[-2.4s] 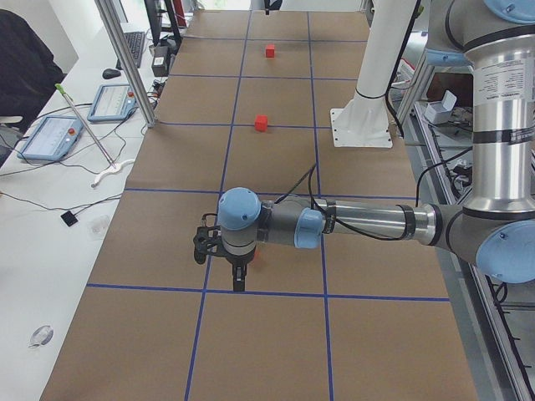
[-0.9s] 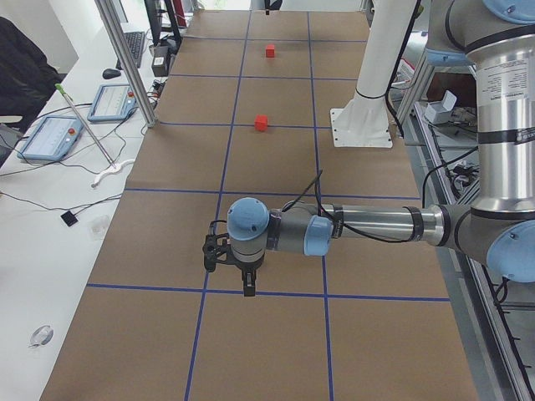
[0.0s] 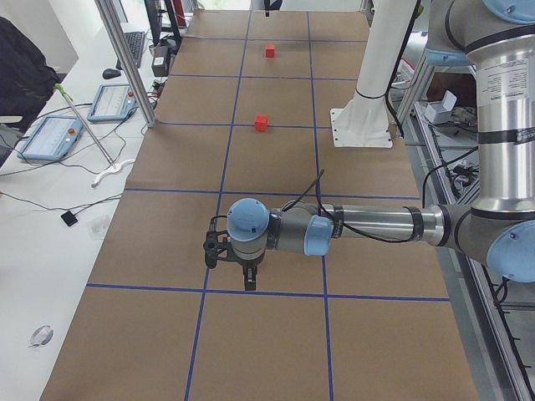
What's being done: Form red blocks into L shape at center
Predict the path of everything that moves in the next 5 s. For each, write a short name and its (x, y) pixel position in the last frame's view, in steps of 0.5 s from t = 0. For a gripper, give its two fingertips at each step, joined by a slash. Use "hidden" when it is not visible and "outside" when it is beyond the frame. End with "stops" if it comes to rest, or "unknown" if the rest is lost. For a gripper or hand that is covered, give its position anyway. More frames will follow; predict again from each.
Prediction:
red block: (270, 51) (270, 51) (270, 51) (270, 51) (270, 52) (270, 57) (269, 63) (269, 69) (272, 89) (275, 109) (276, 119)
robot's left gripper: (250, 279)/(250, 249) (248, 277)/(249, 247) (248, 278)/(249, 247) (248, 277)/(249, 246) (248, 276)/(249, 245) stops
robot's right gripper: (268, 26)/(267, 19) (266, 37)/(265, 31) (268, 49)/(267, 42) (270, 52)/(269, 45) (272, 55)/(271, 48) (272, 55)/(271, 51) (269, 53)/(269, 50) (270, 73)/(271, 70) (278, 102)/(279, 97) (278, 120)/(279, 114) (277, 124)/(277, 118)

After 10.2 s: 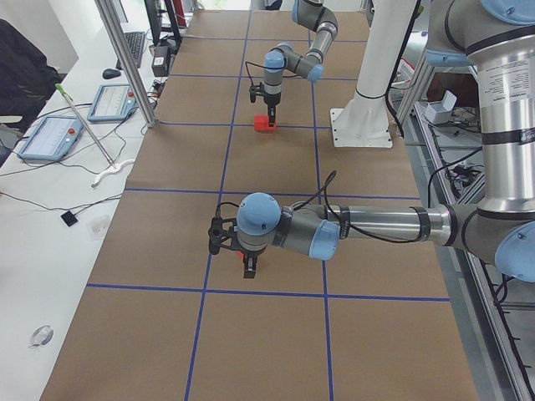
robot's left gripper: (248, 269)/(250, 239) (248, 269)/(250, 239) (248, 269)/(250, 239) (248, 269)/(250, 239) (248, 269)/(250, 238) (248, 268)/(250, 238) (248, 268)/(250, 238) (243, 259)/(240, 230) (245, 248)/(237, 223) (252, 250)/(240, 231) (254, 256)/(239, 238)
robot's right gripper: (272, 128)/(271, 121) (272, 128)/(271, 121) (271, 128)/(270, 121) (271, 128)/(270, 121) (271, 128)/(270, 121) (271, 129)/(271, 120) (271, 129)/(270, 117) (271, 121)/(270, 110) (265, 91)/(266, 82) (256, 71)/(260, 62) (254, 66)/(258, 57)

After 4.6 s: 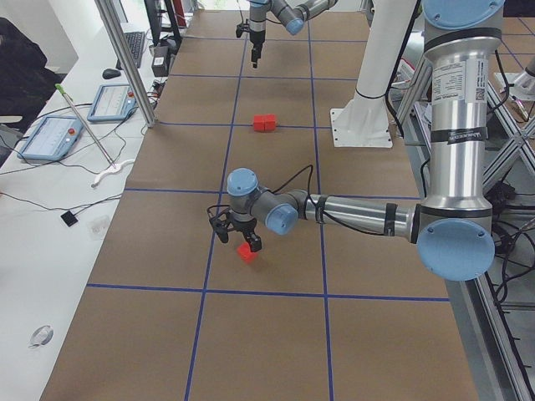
red block: (247, 252) (246, 252) (245, 250) (243, 232) (240, 213) (238, 192) (244, 161) (249, 136) (251, 131) stops
robot's left gripper: (253, 252)/(240, 233) (254, 256)/(239, 238) (252, 256)/(237, 239) (252, 259)/(240, 245) (251, 247)/(243, 237) (245, 197)/(236, 188) (255, 154)/(245, 149) (257, 138)/(247, 135) (260, 131)/(250, 129) stops
robot's right gripper: (256, 69)/(259, 60) (254, 66)/(257, 57) (253, 65)/(257, 56) (253, 64)/(256, 56) (251, 63)/(255, 54) (250, 58)/(254, 49) stops

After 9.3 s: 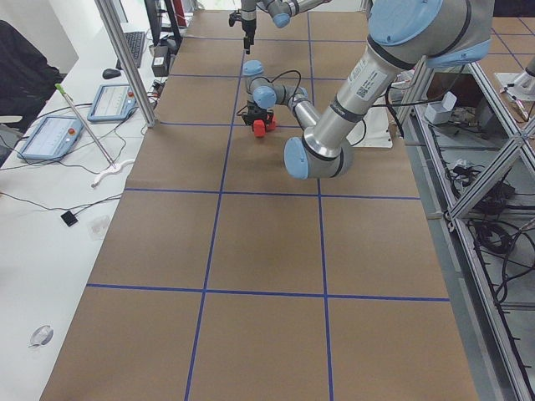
robot's left gripper: (265, 131)/(254, 131) (265, 131)/(254, 132) (265, 131)/(254, 132) (265, 131)/(254, 132) (268, 128)/(250, 129) (267, 127)/(249, 128) (270, 117)/(251, 118) (285, 121)/(265, 116) (270, 154)/(257, 139) (235, 201)/(235, 179) (214, 262)/(224, 235)
robot's right gripper: (249, 56)/(253, 47) (249, 56)/(253, 47) (249, 56)/(253, 47) (249, 56)/(253, 47) (249, 56)/(253, 47) (249, 56)/(253, 47) (249, 56)/(253, 47) (248, 52)/(252, 44) (250, 37)/(254, 30) (253, 21)/(256, 14) (259, 11)/(261, 4)

